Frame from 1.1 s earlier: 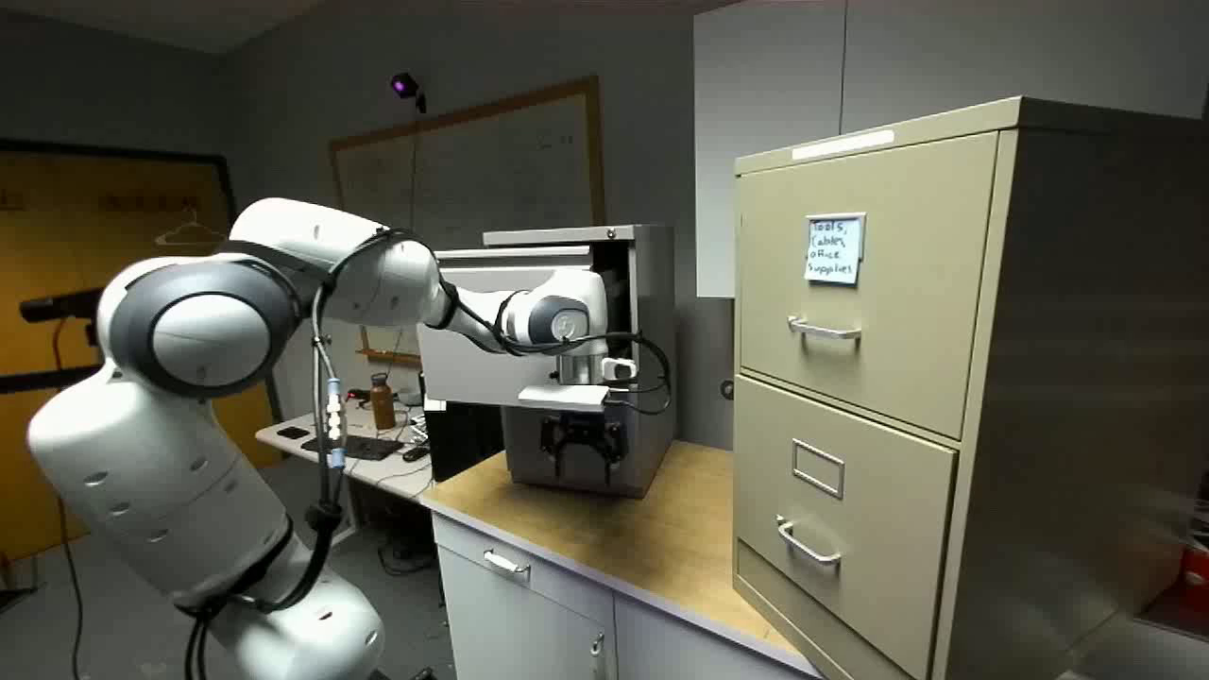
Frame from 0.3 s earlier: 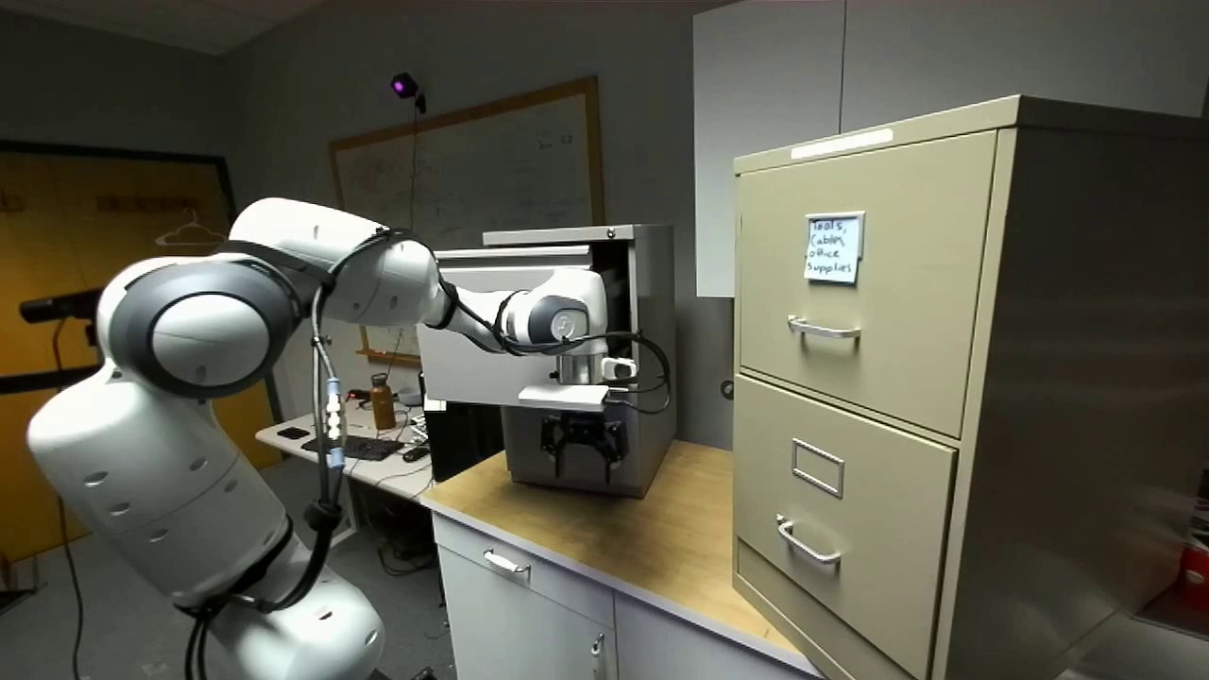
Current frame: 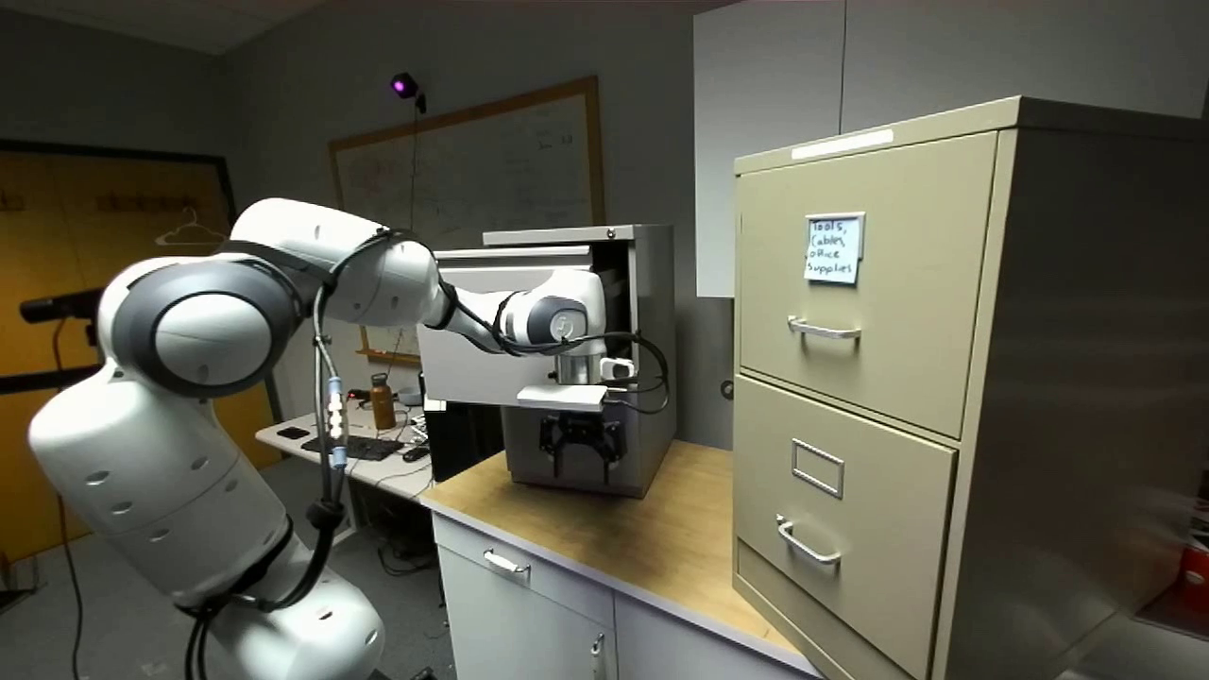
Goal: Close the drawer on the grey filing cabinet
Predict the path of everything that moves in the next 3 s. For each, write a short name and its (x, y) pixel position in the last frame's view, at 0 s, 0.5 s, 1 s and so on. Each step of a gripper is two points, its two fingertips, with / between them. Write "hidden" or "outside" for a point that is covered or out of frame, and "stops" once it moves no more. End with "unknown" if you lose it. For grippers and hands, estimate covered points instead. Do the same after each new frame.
grey filing cabinet drawer: (520, 327) (520, 327) (520, 327) (522, 325) (526, 322) (545, 314) (559, 309)
gripper: (608, 481)/(562, 475) (600, 441)/(556, 441) (573, 382)/(554, 384) (547, 342)/(546, 342) (540, 328)/(539, 328) (547, 312)/(546, 312) (552, 303)/(550, 303)

